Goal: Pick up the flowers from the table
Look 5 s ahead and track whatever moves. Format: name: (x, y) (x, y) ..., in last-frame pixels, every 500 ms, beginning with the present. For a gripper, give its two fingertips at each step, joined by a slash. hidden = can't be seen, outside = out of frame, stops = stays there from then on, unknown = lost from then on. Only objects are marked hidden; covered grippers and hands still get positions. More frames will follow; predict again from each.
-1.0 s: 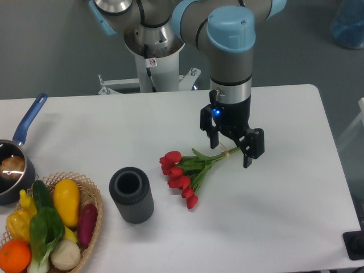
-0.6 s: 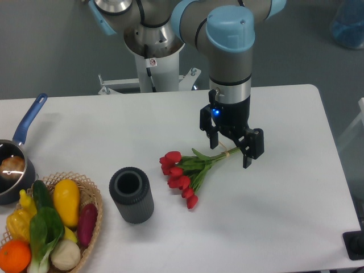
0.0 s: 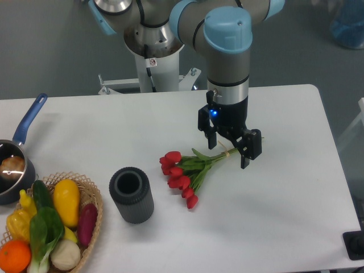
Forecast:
gripper: (244, 165)/(214, 147) (239, 168)/(210, 151) (233, 167)/(206, 149) (229, 162)/(207, 142) (223, 164)/(202, 143) (229, 164)/(208, 144) (233, 161)/(212, 141) (226, 167)/(205, 147) (225, 167)/(206, 147) (224, 168)/(207, 146) (224, 164)/(210, 147)

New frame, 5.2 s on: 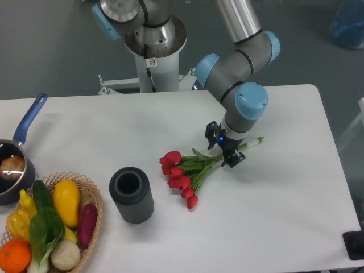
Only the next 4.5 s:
red tulip bouquet: (195, 168) (195, 168) (197, 169) (200, 171) (203, 173) (209, 173) (212, 175) (212, 178) (210, 175) (208, 173)
gripper: (224, 164)/(211, 147) (220, 161)/(213, 152) (219, 159)/(215, 154) (224, 160)/(219, 155) (229, 163)/(224, 158) (238, 162)/(232, 157) (244, 162)/(238, 157) (240, 171)/(233, 166) (236, 169)/(228, 165) (236, 167)/(228, 163)

